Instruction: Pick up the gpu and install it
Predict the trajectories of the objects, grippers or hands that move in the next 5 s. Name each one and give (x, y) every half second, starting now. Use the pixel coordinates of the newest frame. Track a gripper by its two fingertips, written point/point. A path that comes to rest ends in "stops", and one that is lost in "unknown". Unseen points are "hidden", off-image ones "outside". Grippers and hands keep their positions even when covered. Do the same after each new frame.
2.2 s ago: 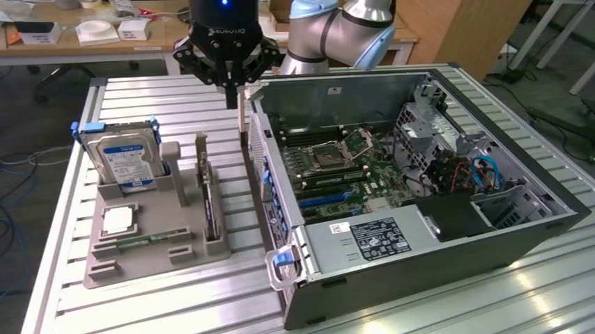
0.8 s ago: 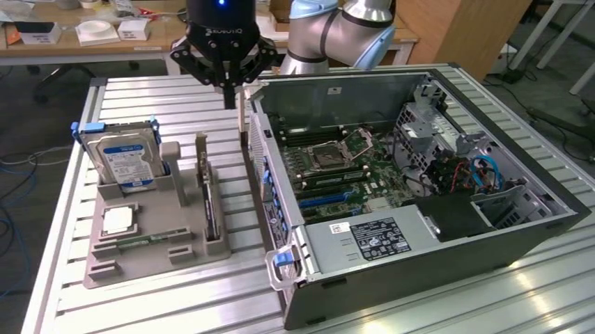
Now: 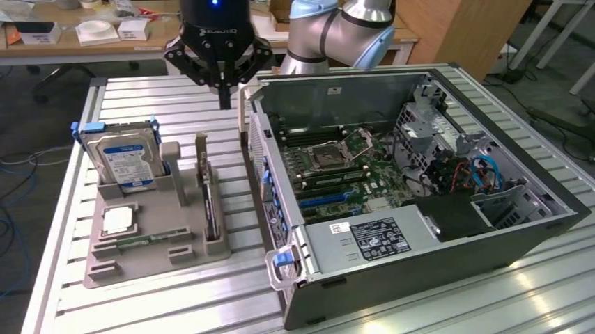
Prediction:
gripper: (227, 108)/(225, 108) (224, 108)/(222, 108) (221, 108)/(219, 108) (219, 108)/(216, 109) (216, 109)/(214, 109) (214, 109)/(212, 109) (212, 109)/(209, 109) (209, 109)/(207, 109) (207, 109)/(204, 110) (204, 110)/(202, 110) (200, 110)/(198, 110)

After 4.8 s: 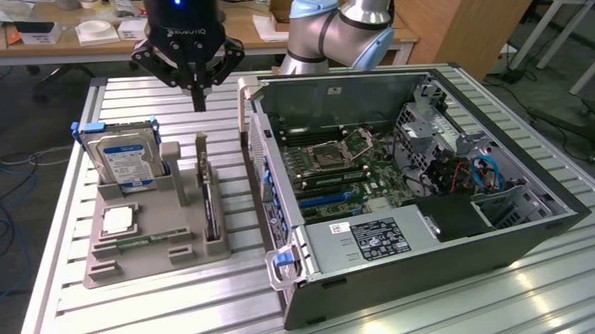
gripper: (202, 110)/(200, 110) (198, 110)/(196, 110) (194, 111)/(192, 111) (191, 111)/(188, 111) (189, 111)/(187, 111) (189, 111)/(187, 111) (189, 111)/(187, 111) (192, 111)/(184, 111) (200, 110)/(175, 111) (207, 108)/(168, 110) (209, 108)/(165, 110)

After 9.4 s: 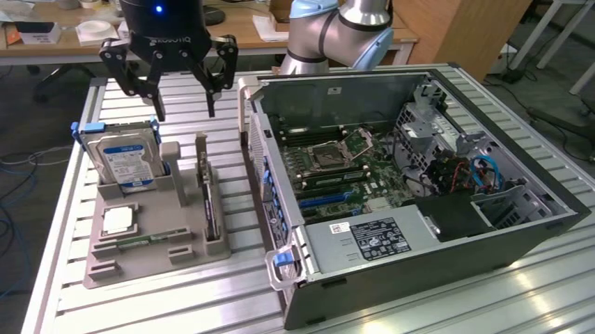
gripper: (210, 115)/(165, 119) (210, 116)/(165, 120) (210, 116)/(165, 120) (210, 117)/(165, 121) (210, 118)/(166, 123) (210, 121)/(166, 125) (211, 123)/(167, 128) (211, 125)/(167, 129) stops

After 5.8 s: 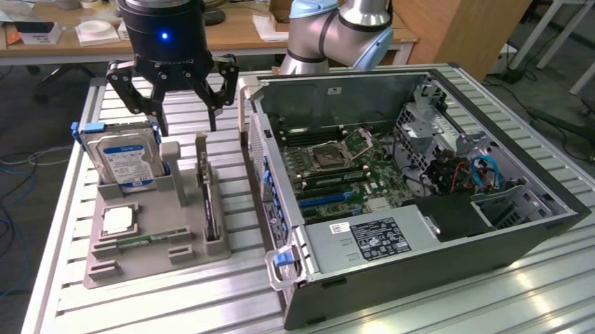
gripper: (211, 130)/(168, 134) (212, 132)/(169, 137) (212, 135)/(170, 140) (213, 139)/(170, 143) (213, 142)/(171, 147) (213, 145)/(172, 150) (214, 148)/(173, 153) (214, 150)/(173, 155) (214, 152)/(174, 157) stops

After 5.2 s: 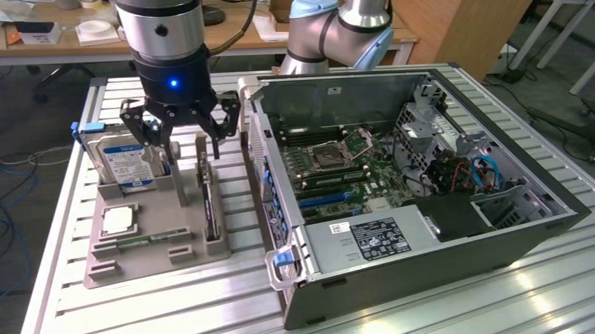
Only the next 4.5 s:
gripper: (215, 157)/(175, 162) (215, 159)/(175, 164) (215, 161)/(176, 166) (216, 163)/(177, 168) (216, 165)/(177, 171) (216, 166)/(177, 171) stops

